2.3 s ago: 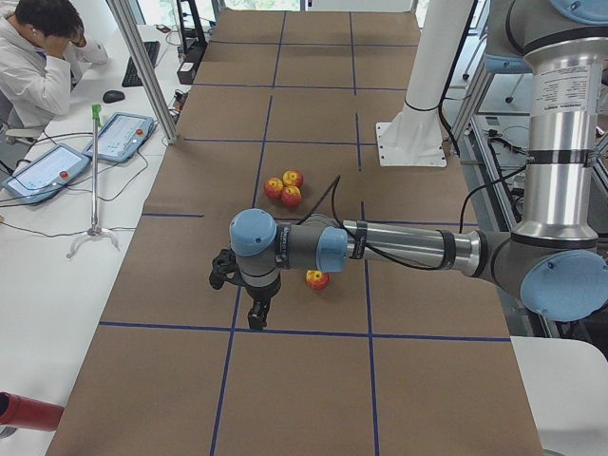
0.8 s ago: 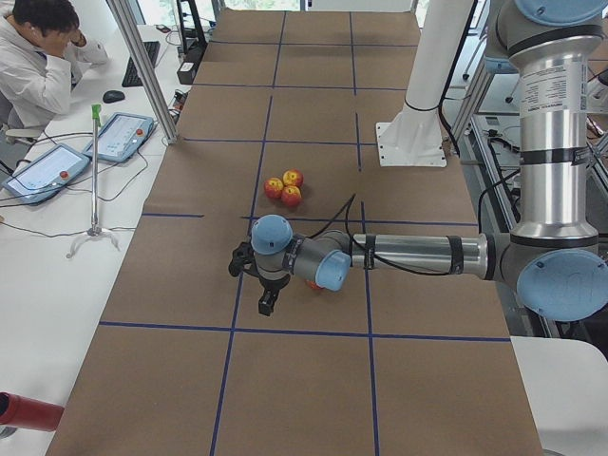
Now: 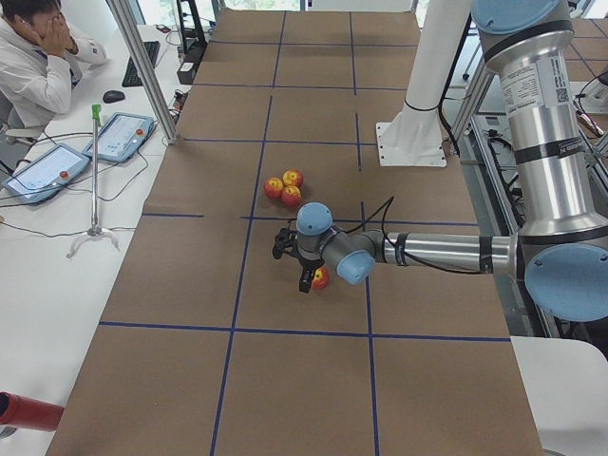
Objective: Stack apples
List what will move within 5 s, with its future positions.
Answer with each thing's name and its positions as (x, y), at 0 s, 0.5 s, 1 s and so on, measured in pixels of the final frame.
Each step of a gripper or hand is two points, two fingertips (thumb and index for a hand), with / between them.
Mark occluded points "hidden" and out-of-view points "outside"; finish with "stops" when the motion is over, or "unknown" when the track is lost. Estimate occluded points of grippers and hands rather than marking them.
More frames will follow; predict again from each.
red-yellow apple: (317, 278) (317, 278) (317, 278) (317, 278) (317, 278) (316, 255) (308, 217) (298, 186) (292, 172) stops
hand on the left: (37, 32)/(51, 20) (38, 34)/(51, 21) (38, 36)/(51, 23) (38, 36)/(51, 22) (37, 36)/(51, 21) (38, 37)/(53, 21) (38, 36)/(53, 20) (35, 33)/(49, 17) (31, 31)/(44, 14) (30, 31)/(41, 13) (30, 31)/(39, 12)
hand on the right: (61, 30)/(58, 18) (61, 32)/(58, 19) (62, 33)/(59, 21) (61, 33)/(58, 21) (61, 33)/(58, 21) (62, 33)/(59, 20) (63, 32)/(60, 19) (60, 31)/(56, 17) (56, 28)/(50, 14) stops
robot's left gripper: (306, 288)/(315, 263) (311, 288)/(320, 264) (310, 289)/(320, 265) (308, 289)/(319, 266) (311, 290)/(320, 268) (310, 273)/(318, 255) (301, 224)/(304, 206) (297, 194)/(295, 177) (290, 182)/(288, 167) (287, 186)/(284, 171) (287, 186)/(285, 172)

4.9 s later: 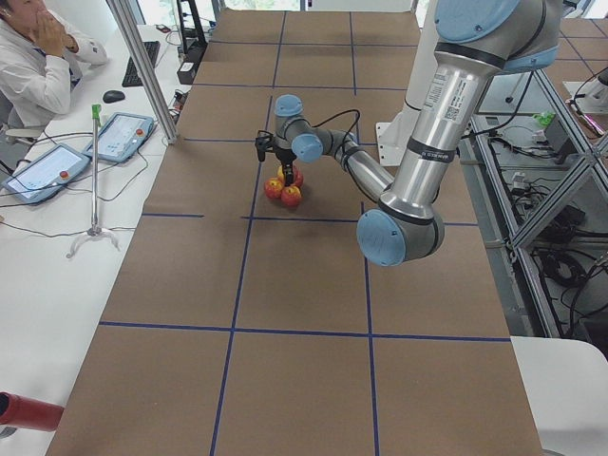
hand on the left: (29, 31)/(39, 12) (30, 32)/(40, 13) (31, 33)/(41, 13) (34, 34)/(43, 14) (45, 31)/(52, 15) (50, 33)/(57, 19) (54, 30)/(62, 20) (53, 22)/(69, 18) (56, 28)/(70, 24) (59, 34)/(71, 30) (61, 36)/(73, 32)
hand on the right: (54, 28)/(47, 12) (55, 28)/(47, 13) (56, 29)/(48, 13) (57, 29)/(50, 14) (61, 29)/(57, 15) (65, 30)/(65, 17) (69, 30)/(71, 19) (69, 30)/(75, 20) (68, 30)/(71, 25) (66, 29)/(66, 31) (66, 28)/(63, 35)
robot's left gripper: (287, 186)/(285, 172) (287, 187)/(285, 173) (287, 188)/(284, 174) (286, 188)/(283, 170) (286, 185)/(283, 166) (278, 172)/(275, 152) (271, 179)/(273, 158) (255, 239)/(267, 214) (249, 329)/(264, 295) (264, 347)/(275, 311) (258, 345)/(272, 309)

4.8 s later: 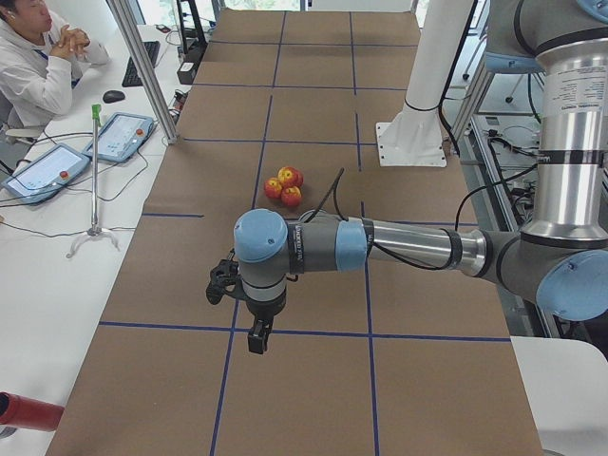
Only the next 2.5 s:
robot's left gripper: (262, 347)/(275, 311) (253, 335)/(268, 300) (252, 332)/(268, 297) stops

